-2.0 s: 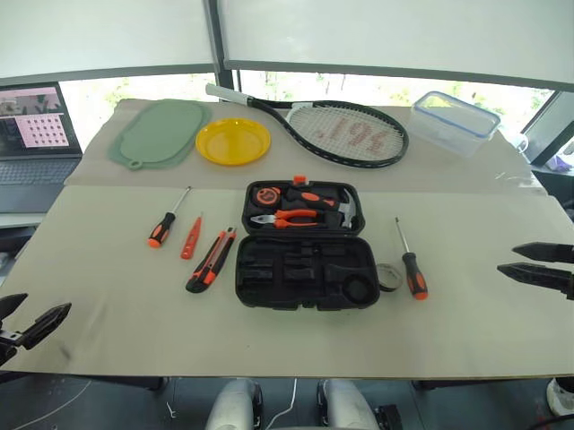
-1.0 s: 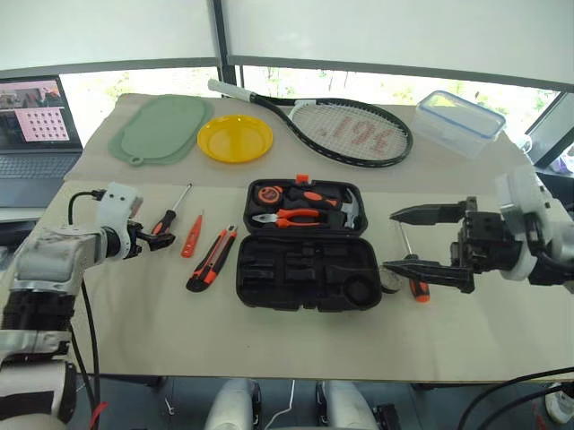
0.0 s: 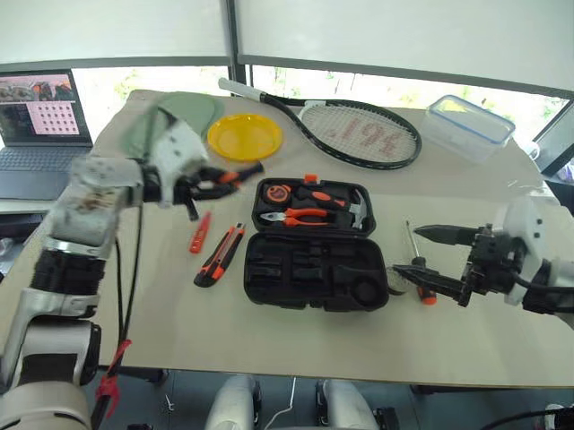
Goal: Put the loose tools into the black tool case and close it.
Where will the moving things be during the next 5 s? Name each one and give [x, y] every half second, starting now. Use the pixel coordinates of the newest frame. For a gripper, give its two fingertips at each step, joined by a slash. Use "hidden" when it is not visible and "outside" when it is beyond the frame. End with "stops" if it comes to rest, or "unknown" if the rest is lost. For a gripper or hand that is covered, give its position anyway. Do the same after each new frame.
black and orange screwdriver: [249, 172] [302, 236] [306, 236] [309, 236] [310, 243] [308, 244] stops
left gripper: [231, 176]/[239, 187] [267, 236]/[272, 242] [270, 236]/[274, 243] [273, 236]/[277, 244] [275, 238]/[280, 247] [278, 235]/[276, 257] [302, 240]/[300, 246] [301, 240]/[299, 246] [301, 240]/[299, 246] [257, 193]/[267, 220] [251, 197]/[261, 234]
right gripper: [413, 230]/[392, 267] [422, 236]/[396, 272] [423, 233]/[396, 267] [422, 236]/[396, 271] [422, 237]/[394, 270] [418, 242]/[391, 274] [418, 244]/[392, 277] [418, 243]/[392, 276] [418, 243]/[392, 275] [434, 251]/[406, 279] [461, 272]/[435, 290]

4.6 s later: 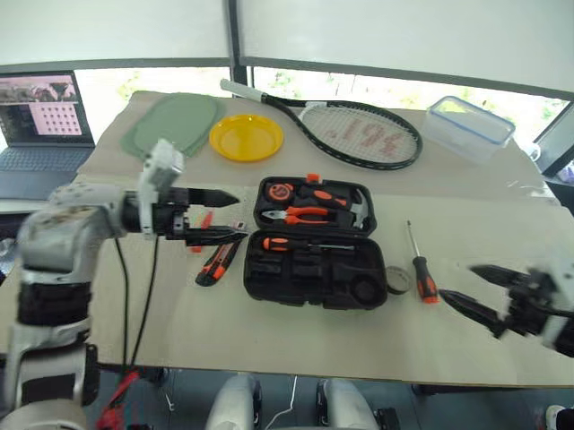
black and orange screwdriver: [415, 263] [417, 263] [418, 262] [421, 263] [383, 258] [345, 252] [323, 251] [318, 255] stops
left gripper: [240, 200]/[249, 234] [254, 197]/[263, 234] [268, 193]/[278, 234] [282, 191]/[291, 235] [265, 205]/[274, 249] [248, 218]/[257, 264] [238, 226]/[248, 269] [239, 222]/[251, 265] [242, 223]/[255, 265] [235, 220]/[249, 260] [196, 221]/[218, 249]
right gripper: [468, 268]/[439, 291] [459, 273]/[434, 289] [450, 278]/[429, 287] [444, 284]/[425, 287] [410, 268]/[398, 276] [377, 252]/[371, 265] [354, 243]/[352, 261] [342, 242]/[339, 261] [318, 240]/[318, 246] [317, 249]/[317, 257] [329, 235]/[326, 259]

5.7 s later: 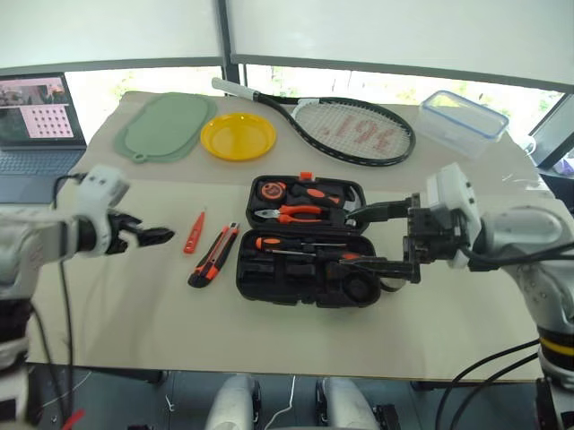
orange voltage tester pen: [195, 234] [195, 234] [196, 233] [197, 233] [253, 231] [272, 242] [278, 252] [283, 261] stops
left gripper: [143, 221]/[175, 233] [177, 220]/[197, 228] [189, 222]/[201, 229] [201, 224]/[206, 230] [255, 224]/[253, 235] [273, 235]/[270, 247] [279, 247]/[275, 258] [283, 255]/[280, 266] [279, 247]/[274, 260] [281, 240]/[277, 251] [292, 248]/[289, 253]
right gripper: [345, 216]/[338, 262] [340, 227]/[329, 274] [341, 224]/[329, 272] [342, 221]/[328, 270] [357, 243]/[343, 288] [360, 247]/[345, 291] stops

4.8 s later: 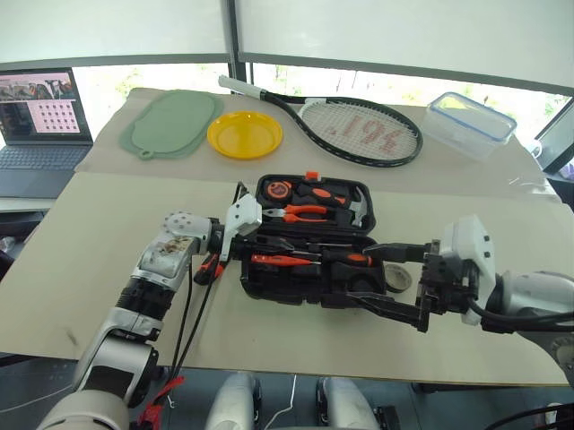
orange and black utility knife: [215, 257] [215, 257] [215, 257] [215, 257] [215, 257] [215, 257] [215, 257] [230, 242] [257, 211] [285, 275] [293, 284]
left gripper: [294, 247]/[291, 252] [290, 251]/[287, 255] [287, 255]/[283, 260] [253, 248]/[256, 260] [171, 228]/[193, 257] [177, 238]/[205, 259] [205, 251]/[230, 269] [220, 242]/[236, 253] [244, 206]/[248, 228] [266, 270]/[268, 287] [273, 279]/[274, 296]
right gripper: [362, 250]/[346, 294] [361, 247]/[345, 290] [360, 246]/[344, 287] [353, 244]/[339, 286] [337, 239]/[328, 283] [335, 241]/[328, 288] [340, 237]/[329, 281] [350, 245]/[337, 289] [371, 256]/[355, 299] [374, 263]/[357, 306] [373, 263]/[356, 307]

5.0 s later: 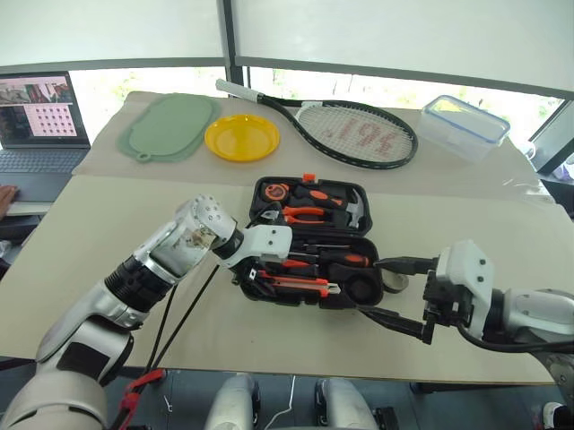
roll of black tape: [394, 279] [394, 279] [394, 279] [394, 279] [394, 279] [394, 279] [394, 279] [394, 280] [390, 274] [374, 285] [363, 289]
left gripper: [273, 279]/[274, 296] [285, 257]/[278, 286] [286, 276]/[280, 288] [286, 280]/[281, 288] [278, 250]/[277, 274] [262, 223]/[267, 271] [276, 249]/[273, 301] [283, 247]/[279, 298] stops
right gripper: [373, 263]/[356, 307] [370, 262]/[353, 305] [372, 261]/[355, 304] [373, 261]/[355, 304] [405, 272]/[388, 310] [450, 279]/[434, 315] [396, 275]/[390, 296] [389, 285]/[386, 291] [389, 277]/[384, 285] [375, 288]/[368, 297] [370, 275]/[362, 304]

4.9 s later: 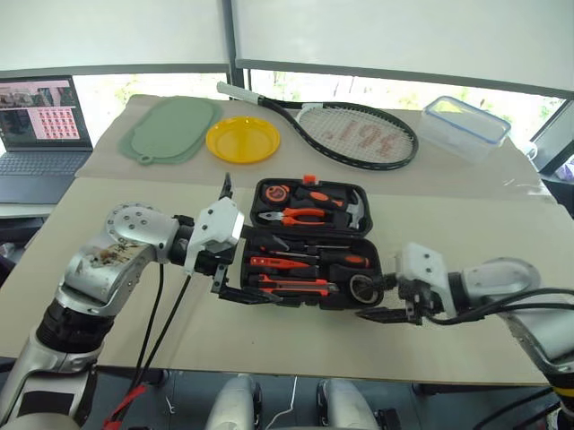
black and orange screwdriver: [305, 245] [305, 245] [305, 245] [305, 245] [305, 245] [305, 245] [302, 256] [301, 278] stops
black and orange screwdriver: [318, 255] [318, 255] [318, 255] [318, 255] [318, 255] [318, 255] [320, 269] [320, 292] [320, 297] stops
orange voltage tester pen: [283, 263] [283, 263] [283, 263] [283, 263] [283, 263] [283, 263] [279, 275] [277, 300] [277, 305] stops
orange and black utility knife: [293, 287] [293, 287] [293, 287] [293, 287] [293, 287] [293, 287] [291, 301] [289, 327] [289, 332] stops
roll of black tape: [363, 289] [363, 289] [363, 289] [363, 289] [363, 289] [363, 289] [363, 304] [366, 330] [367, 335] stops
black tool case: [310, 244] [310, 244] [310, 244] [310, 244] [310, 244] [312, 244] [310, 256] [310, 278] stops
left gripper: [289, 249]/[283, 299] [278, 241]/[275, 289] [284, 245]/[283, 294] [285, 243]/[283, 292] [229, 226]/[239, 247] [235, 237]/[235, 241] [239, 263]/[238, 268] [230, 286]/[232, 294] [216, 250]/[228, 261] [250, 242]/[254, 247] [245, 236]/[247, 244]
right gripper: [363, 286]/[355, 314] [383, 249]/[374, 277] [348, 276]/[347, 283] [350, 278]/[349, 283] [401, 238]/[401, 242] [375, 240]/[376, 245] [378, 260]/[378, 264] [384, 280]/[383, 287] [394, 253]/[384, 266] [365, 248]/[363, 254] [370, 245]/[368, 250]

